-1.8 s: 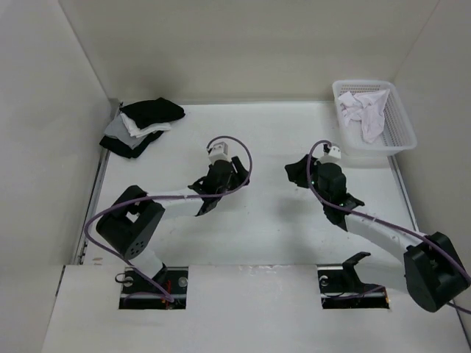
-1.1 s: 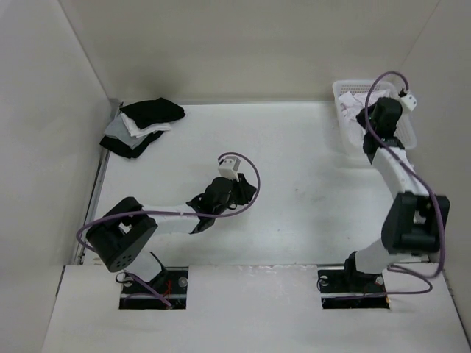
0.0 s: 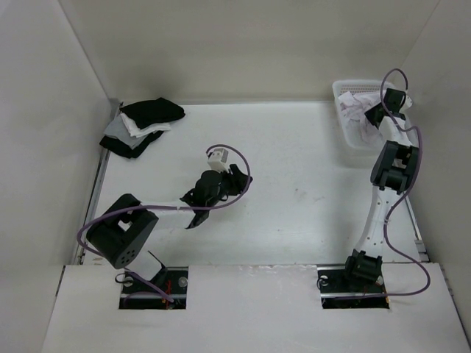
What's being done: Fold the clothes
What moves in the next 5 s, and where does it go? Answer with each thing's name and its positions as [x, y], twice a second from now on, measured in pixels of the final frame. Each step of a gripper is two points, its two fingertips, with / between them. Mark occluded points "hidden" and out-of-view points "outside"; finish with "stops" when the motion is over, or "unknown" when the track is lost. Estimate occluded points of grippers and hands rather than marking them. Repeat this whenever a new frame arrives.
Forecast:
white tank top: [366, 113] [372, 95] [275, 158] [233, 197] [230, 200] [235, 177] [242, 158] [248, 165] [255, 171] [259, 173] [261, 172]
robot's left gripper: [242, 177]/[251, 177] [238, 176]/[247, 175] [207, 157]/[216, 155] [185, 172]/[194, 168] [180, 203]/[189, 199] [191, 209]/[194, 207] [185, 140]/[187, 139] [188, 178]/[190, 178] [222, 213]/[225, 213] [236, 221]/[246, 220] [200, 184]/[209, 177]
robot's right gripper: [368, 117]/[368, 117] [384, 64]/[384, 64] [321, 85]/[321, 85] [267, 165]/[273, 169] [257, 202]/[264, 203] [258, 206]/[258, 206] [263, 129]/[263, 129] [274, 201]/[274, 201] [273, 182]/[273, 182] [275, 151]/[281, 153] [274, 207]/[280, 209]

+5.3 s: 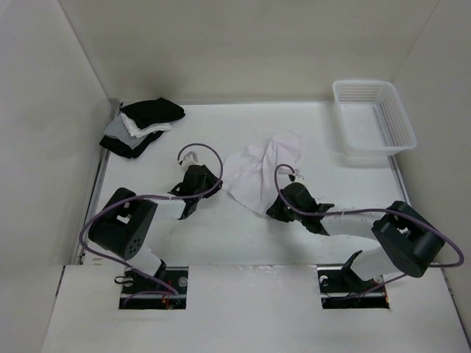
white tank top: [261, 172] [264, 179] [266, 184] [266, 184] [266, 184] [265, 183] [251, 168] [242, 160] [246, 156] [231, 64] [230, 96]
robot's left gripper: [217, 184]/[221, 181] [235, 179]/[241, 178] [211, 204]/[222, 202] [215, 204]/[223, 202] [214, 203]/[222, 202] [218, 205]/[221, 205] [189, 132]/[191, 131] [121, 103]/[122, 103] [172, 92]/[174, 91] [145, 40]/[147, 38] [168, 154]/[170, 153]
robot's right gripper: [267, 212]/[267, 212] [285, 195]/[285, 195] [298, 209]/[298, 209] [298, 209]/[298, 209] [298, 210]/[298, 210] [298, 210]/[298, 210] [313, 160]/[313, 160] [364, 102]/[364, 102] [303, 65]/[303, 65] [319, 25]/[319, 25] [299, 157]/[299, 157]

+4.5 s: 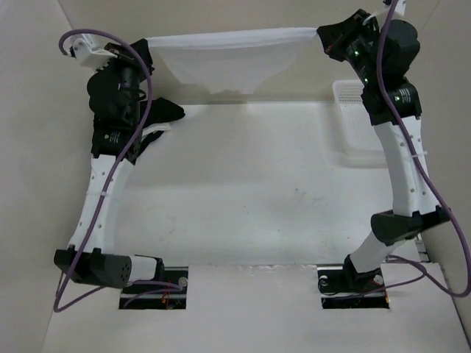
white tank top: [230, 57] [230, 99] [229, 141] [229, 174] [230, 151] [231, 153] [231, 153] [231, 153] [231, 154] [230, 167] [232, 195]
robot's left gripper: [144, 41]/[146, 40] [168, 161]/[170, 160] [172, 205]/[173, 204] [172, 148]/[174, 147] [179, 127]/[185, 123] [179, 183]/[186, 176] [180, 182]/[184, 178] [183, 180]/[185, 179] [184, 180]/[185, 178] [168, 153]/[169, 152] [172, 150]/[173, 148]
robot's right gripper: [320, 27]/[320, 27] [298, 166]/[298, 166] [282, 232]/[282, 232] [281, 144]/[281, 144] [274, 116]/[280, 119] [279, 173]/[280, 174] [277, 177]/[282, 180] [275, 180]/[278, 183] [274, 182]/[274, 182] [290, 164]/[290, 164] [295, 156]/[295, 156]

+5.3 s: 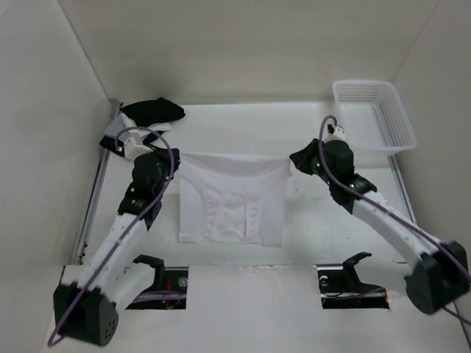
white tank top: [233, 199] [235, 174] [235, 185] [236, 188] [236, 188] [247, 188] [241, 187] stops
robot's left gripper: [175, 150]/[176, 149] [181, 140]/[183, 138] [179, 177]/[180, 176] [178, 200]/[182, 196] [183, 193]/[187, 189] [197, 191]/[201, 188] [198, 186]/[202, 183] [190, 181]/[194, 178] [210, 196]/[218, 192] [213, 193]/[220, 190] [216, 186]/[219, 185]
robot's right gripper: [291, 154]/[291, 154] [288, 141]/[288, 141] [289, 184]/[289, 184] [287, 203]/[293, 206] [281, 190]/[282, 191] [295, 180]/[295, 180] [246, 167]/[246, 167] [213, 186]/[219, 184] [245, 189]/[249, 189] [248, 192]/[253, 193] [253, 193]/[259, 194]

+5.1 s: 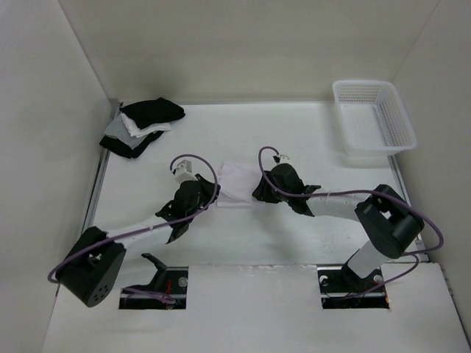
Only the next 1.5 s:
robot's left gripper: [216, 186]/[219, 185] [211, 201]/[214, 199] [203, 185]/[211, 181] [188, 189]/[198, 184]
robot's right gripper: [253, 193]/[259, 194] [254, 192]/[260, 193] [280, 175]/[280, 175] [309, 183]/[316, 188]

